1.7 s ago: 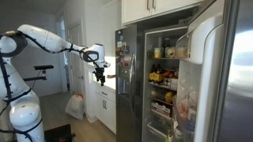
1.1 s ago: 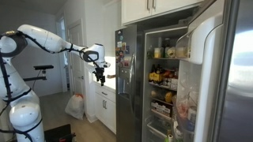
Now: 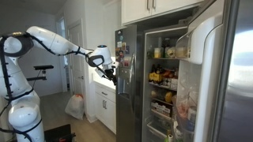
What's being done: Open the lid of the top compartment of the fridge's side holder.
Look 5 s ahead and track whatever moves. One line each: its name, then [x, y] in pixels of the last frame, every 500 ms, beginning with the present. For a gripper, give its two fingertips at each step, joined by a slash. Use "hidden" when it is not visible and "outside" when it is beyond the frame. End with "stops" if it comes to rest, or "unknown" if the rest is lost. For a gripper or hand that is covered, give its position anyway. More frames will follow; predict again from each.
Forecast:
gripper: [115, 85]/[111, 80] [128, 83]/[123, 79] [139, 80]/[135, 77] [155, 79]/[149, 75] [162, 69]/[157, 66] [162, 72]/[157, 68] [167, 63]/[161, 61] [175, 63]/[168, 61] [179, 63]/[175, 61] [180, 61]/[180, 61] [179, 61]/[179, 61]

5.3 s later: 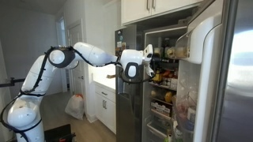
gripper: [178, 61]/[178, 61] [172, 60]/[172, 60] [173, 59]/[173, 59] [173, 59]/[173, 59] [174, 59]/[174, 59] [176, 57]/[176, 57] [178, 58]/[178, 58] [178, 58]/[178, 58] [177, 64]/[177, 64] [177, 65]/[177, 65] [175, 61]/[175, 61]

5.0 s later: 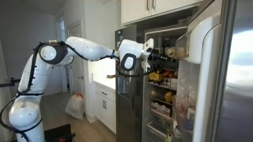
clear plastic compartment lid: [183, 46] [184, 45] [185, 45] [185, 45] [185, 44] [185, 38] [186, 33] [188, 31] stops
gripper: [175, 61]/[175, 61] [178, 59]/[178, 59] [179, 59]/[179, 59] [179, 59]/[179, 59] [176, 57]/[176, 57] [172, 45]/[172, 45] [181, 35]/[181, 35] [186, 34]/[186, 34] [189, 38]/[189, 38] [187, 41]/[186, 41] [176, 44]/[176, 44]

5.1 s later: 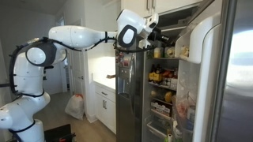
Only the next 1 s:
gripper: [175, 45]/[174, 45] [153, 55]/[152, 55] [134, 60]/[131, 59]

